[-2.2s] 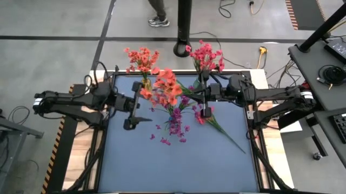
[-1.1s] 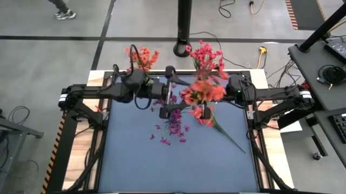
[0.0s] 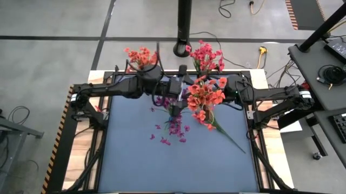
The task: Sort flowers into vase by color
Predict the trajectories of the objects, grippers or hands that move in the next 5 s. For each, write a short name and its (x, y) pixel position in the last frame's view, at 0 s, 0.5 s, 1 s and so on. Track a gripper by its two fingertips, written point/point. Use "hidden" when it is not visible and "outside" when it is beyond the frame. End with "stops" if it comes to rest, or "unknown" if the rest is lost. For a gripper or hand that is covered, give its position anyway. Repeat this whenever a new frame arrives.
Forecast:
orange flower bunch: (204, 99) (198, 96) (190, 92) (154, 72) (143, 68) (138, 66) (138, 65) (138, 62) stops
robot's left gripper: (204, 87)/(201, 101) (201, 94)/(201, 96) (191, 92)/(191, 93) (159, 79)/(159, 80) (147, 74)/(147, 74) (145, 74)/(145, 74) (146, 72)/(146, 72) (144, 68)/(144, 68) stops
robot's right gripper: (181, 96)/(181, 96) (182, 97)/(182, 96) (185, 96)/(185, 87) (189, 94)/(189, 83) (188, 97)/(188, 86) (185, 99)/(185, 89) stops

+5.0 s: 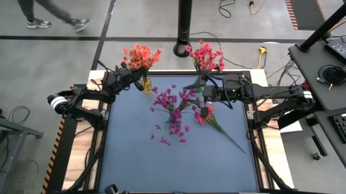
orange flower bunch: (140, 61) (140, 62) (140, 63) (140, 64) (139, 69) (137, 72) stops
robot's left gripper: (145, 67)/(145, 67) (147, 70)/(147, 70) (145, 73)/(145, 73) (145, 73)/(146, 74) (145, 74)/(147, 77) (143, 75)/(147, 81) (141, 76)/(146, 82) (140, 77)/(144, 84) (136, 84)/(141, 89) (131, 94)/(137, 97) (132, 99)/(137, 102)
robot's right gripper: (183, 99)/(183, 89) (183, 99)/(183, 89) (183, 99)/(183, 89) (182, 99)/(182, 90) (182, 99)/(182, 90) (182, 99)/(182, 90) (182, 99)/(182, 90) (182, 99)/(182, 90) (182, 99)/(182, 89) (190, 99)/(192, 91) (222, 112)/(227, 107)

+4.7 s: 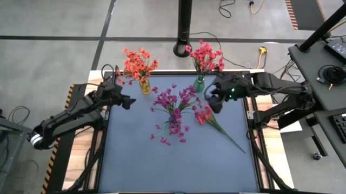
pink flower bunch: (213, 123) (213, 123) (213, 124) (213, 124) (213, 122) (215, 106) (218, 81) (218, 73) (216, 66) (212, 63) (208, 61)
robot's left gripper: (130, 97)/(136, 100) (134, 100)/(138, 104) (136, 104)/(141, 109) (138, 105)/(143, 111) (139, 106)/(145, 112) (139, 106)/(145, 112) (140, 106)/(145, 112) (140, 107)/(146, 113) (142, 104)/(148, 111) stops
robot's right gripper: (204, 99)/(207, 93) (222, 122)/(227, 117) (216, 130)/(222, 124) (214, 130)/(219, 125) (216, 127)/(216, 127) (215, 113)/(216, 113) (218, 87)/(218, 87) (218, 77)/(218, 77) (209, 72)/(209, 72) (206, 66)/(206, 65) (203, 65)/(203, 65)

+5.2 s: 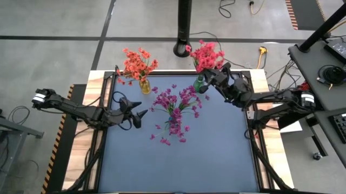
pink flower bunch: (207, 61) (205, 63) (205, 63) (204, 64) (203, 64) (204, 64) (204, 66) (204, 67) (201, 69) stops
robot's left gripper: (142, 103)/(147, 110) (142, 103)/(147, 110) (142, 103)/(147, 110) (142, 103)/(147, 110) (142, 103)/(147, 110) (142, 103)/(147, 110) (142, 103)/(147, 110) (142, 103)/(147, 110) (142, 103)/(147, 110) (142, 103)/(147, 111) (145, 123)/(147, 131)
robot's right gripper: (201, 65)/(201, 65) (200, 65)/(200, 65) (199, 66)/(200, 65) (200, 65)/(200, 65) (200, 66)/(200, 65) (200, 66)/(201, 65) (199, 66)/(203, 64) (198, 69)/(204, 64) (198, 75)/(206, 68) (203, 83)/(211, 75) (210, 93)/(215, 83)

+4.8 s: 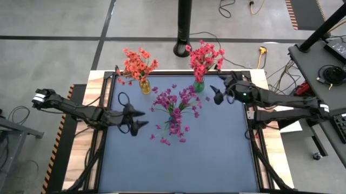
robot's left gripper: (145, 113)/(148, 121) (139, 134)/(139, 144) (136, 134)/(136, 146) (137, 123)/(137, 135) (140, 128)/(137, 139) (140, 123)/(138, 135) (141, 124)/(138, 135) stops
robot's right gripper: (210, 85)/(218, 76) (213, 104)/(216, 93) (214, 116)/(215, 104) (219, 119)/(218, 106) (220, 122)/(219, 109) (221, 120)/(221, 107) (220, 121)/(219, 109) (217, 114)/(217, 105) stops

